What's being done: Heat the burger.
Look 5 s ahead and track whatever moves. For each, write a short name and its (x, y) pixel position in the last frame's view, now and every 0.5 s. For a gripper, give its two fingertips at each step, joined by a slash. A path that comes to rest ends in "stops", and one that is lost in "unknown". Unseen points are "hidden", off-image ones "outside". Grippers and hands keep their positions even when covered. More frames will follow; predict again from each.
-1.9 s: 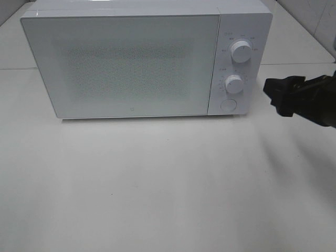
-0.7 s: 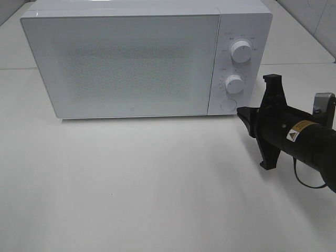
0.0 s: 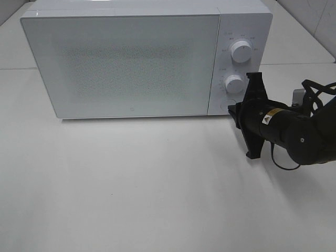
white microwave door: (126, 67) (126, 67) (126, 67) (124, 75) (106, 96) (87, 113) (73, 120) (71, 122) stops
right gripper: (228, 107)/(228, 110) (227, 103)/(227, 107) (226, 102)/(226, 106) (223, 103)/(223, 106) (223, 103)/(223, 106) (223, 105)/(223, 108) (223, 108)/(223, 111) (226, 114)/(227, 117) (247, 113)/(248, 116) (268, 117)/(267, 122) (262, 96)/(264, 99)

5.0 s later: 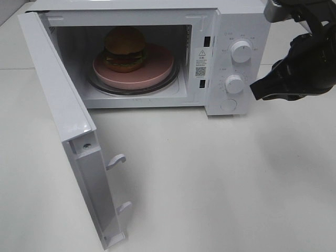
right gripper: (262, 96)/(264, 99) (276, 93)/(277, 98) (284, 90)/(283, 101) (260, 86)/(254, 117) (215, 84)/(212, 117) (190, 82)/(187, 114) (166, 80)/(163, 112) (151, 76)/(148, 105) (147, 75)/(144, 99) (147, 78)/(145, 94) (148, 80)/(147, 91)

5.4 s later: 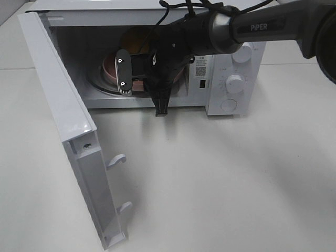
pink plate: (143, 68) (143, 71) (142, 73) (140, 73) (138, 73) (140, 80) (147, 90) (161, 97) (193, 98) (244, 98) (294, 99)
burger: (139, 50) (138, 53) (137, 57) (135, 55) (133, 54) (133, 59) (137, 69) (150, 73) (182, 70) (233, 67) (284, 65)
right gripper: (149, 82)/(149, 89) (152, 85)/(151, 91) (154, 86)/(153, 93) (158, 84)/(156, 92) (162, 84)/(160, 91) (171, 89)/(169, 96) (182, 98)/(180, 105) (199, 104)/(197, 112) (236, 107)/(234, 115) (286, 109)/(284, 118) (335, 111)/(334, 121)

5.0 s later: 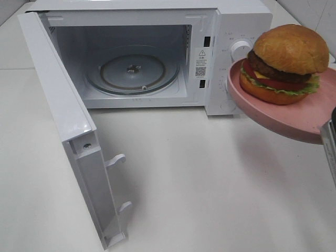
pink plate: (294, 99) (334, 109) (331, 80) hidden hidden hidden hidden hidden (335, 182) (334, 177) (334, 177)
burger: (284, 65) (330, 80) hidden hidden hidden hidden hidden hidden hidden hidden hidden
right gripper: (335, 111)/(334, 121) outside outside outside outside outside outside outside (324, 163)/(318, 178) outside outside

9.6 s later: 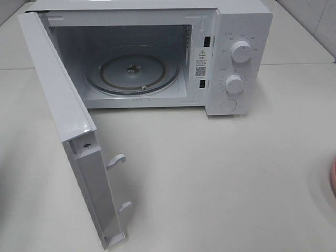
white microwave door: (71, 122) (71, 122) (71, 122) (100, 105) (126, 69) stops
left gripper: outside outside (9, 81)/(11, 88) (60, 74)/(61, 80) (100, 65)/(102, 71) (132, 60)/(133, 66) (165, 58)/(166, 64) (185, 57)/(186, 63) (204, 69)/(207, 74) (208, 93)/(214, 97) (171, 102)/(179, 106)

